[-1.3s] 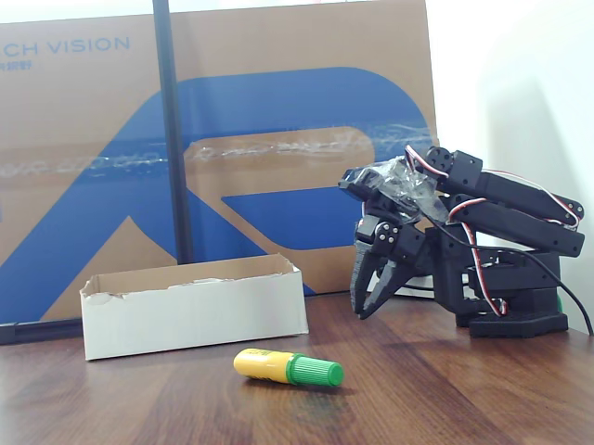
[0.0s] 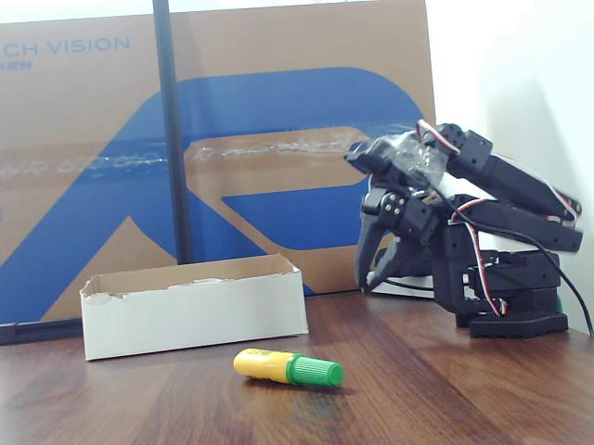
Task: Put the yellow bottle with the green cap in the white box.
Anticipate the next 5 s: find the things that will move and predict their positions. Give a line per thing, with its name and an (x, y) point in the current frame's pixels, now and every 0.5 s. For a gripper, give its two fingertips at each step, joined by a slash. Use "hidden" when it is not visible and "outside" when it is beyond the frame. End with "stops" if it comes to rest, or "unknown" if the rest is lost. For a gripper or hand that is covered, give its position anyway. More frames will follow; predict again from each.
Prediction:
yellow bottle with green cap: (287, 368) (287, 368) (287, 368) (287, 368) (287, 368) (287, 368) (287, 368) (287, 368) (292, 362) (298, 356) (284, 317)
black robot gripper: (364, 288)/(367, 292) (364, 296)/(368, 300) (346, 299)/(354, 303) (300, 296)/(317, 301) (273, 305)/(297, 308) (275, 330)/(306, 331) (288, 347)/(320, 346) (303, 362)/(337, 359) (314, 368)/(340, 361) (325, 374)/(343, 362) (300, 332)/(321, 327)

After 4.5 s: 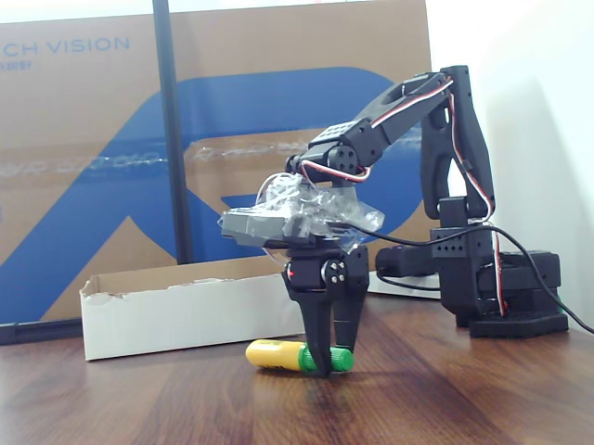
yellow bottle with green cap: (298, 356) (284, 317) (274, 279) (278, 243) (276, 218) (244, 235) (212, 251) (193, 261) hidden hidden hidden
black robot gripper: (325, 374)/(343, 362) (300, 332)/(321, 327) (277, 290)/(302, 291) (268, 250)/(288, 255) (253, 222)/(271, 229) (221, 240)/(239, 246) (188, 258)/(208, 263) (186, 264)/(203, 268) (229, 251)/(240, 255) (279, 259)/(286, 263) (332, 295)/(338, 299)

